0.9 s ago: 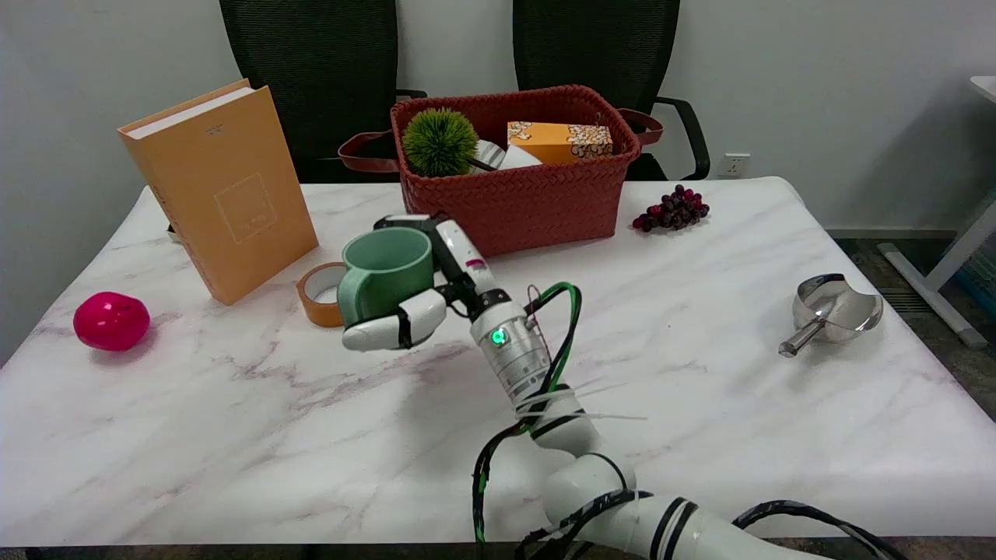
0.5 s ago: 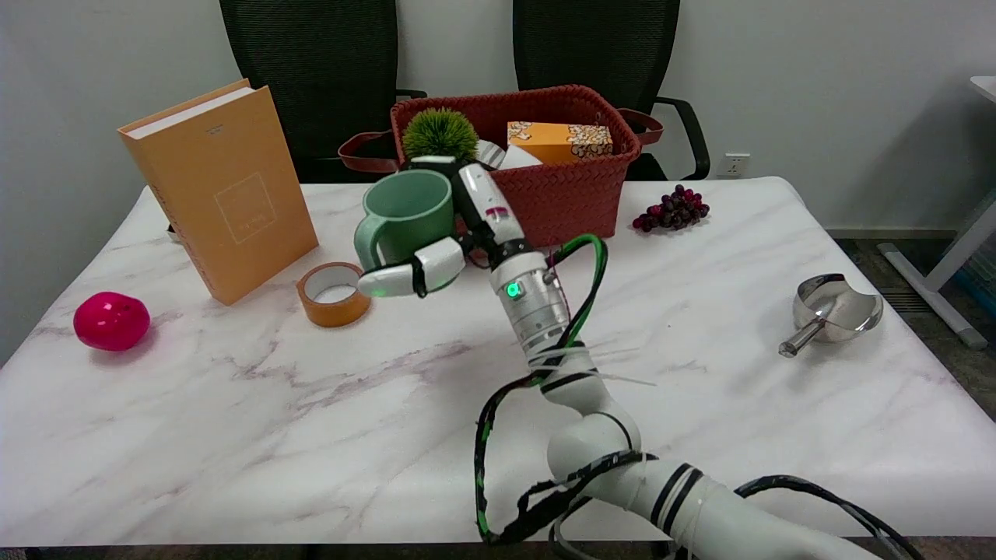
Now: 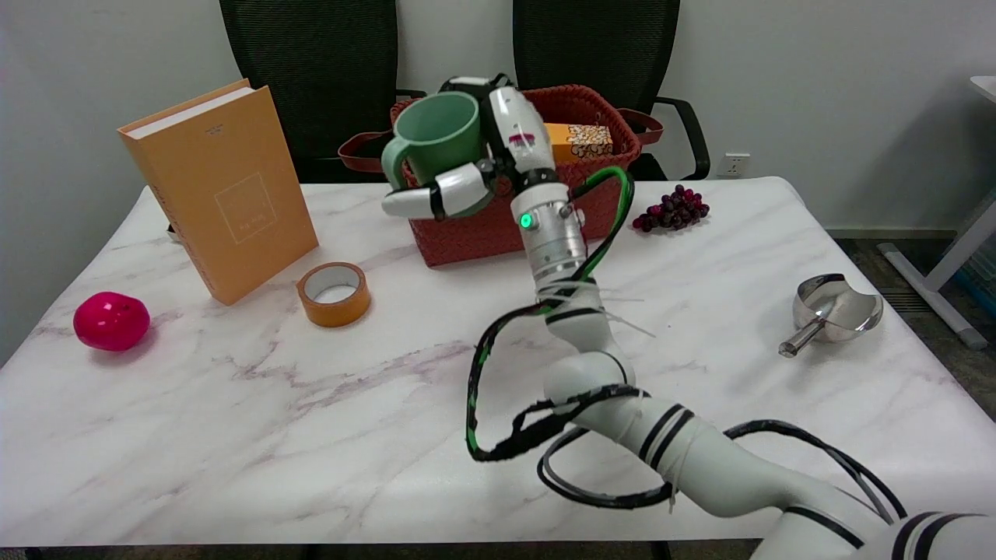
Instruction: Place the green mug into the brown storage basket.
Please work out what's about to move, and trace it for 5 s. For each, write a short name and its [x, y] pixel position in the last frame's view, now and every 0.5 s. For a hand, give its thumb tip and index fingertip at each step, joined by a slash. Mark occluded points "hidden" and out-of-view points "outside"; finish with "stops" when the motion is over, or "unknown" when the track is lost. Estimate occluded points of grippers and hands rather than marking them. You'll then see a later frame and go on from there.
green mug: [439, 140] [467, 67] [481, 50] [515, 47] [538, 66] [552, 81] [550, 86] [536, 93] [508, 107] [486, 118] [486, 118]
five-fingered robot hand: [384, 204]/[440, 90] [408, 126]/[475, 20] [420, 93]/[487, 0] [451, 67]/[517, 3] [479, 78]/[538, 28] [496, 86]/[552, 47] [506, 96]/[573, 34] [512, 96]/[595, 14] [505, 76]/[595, 6] [499, 62]/[594, 0] [495, 78]/[587, 0]

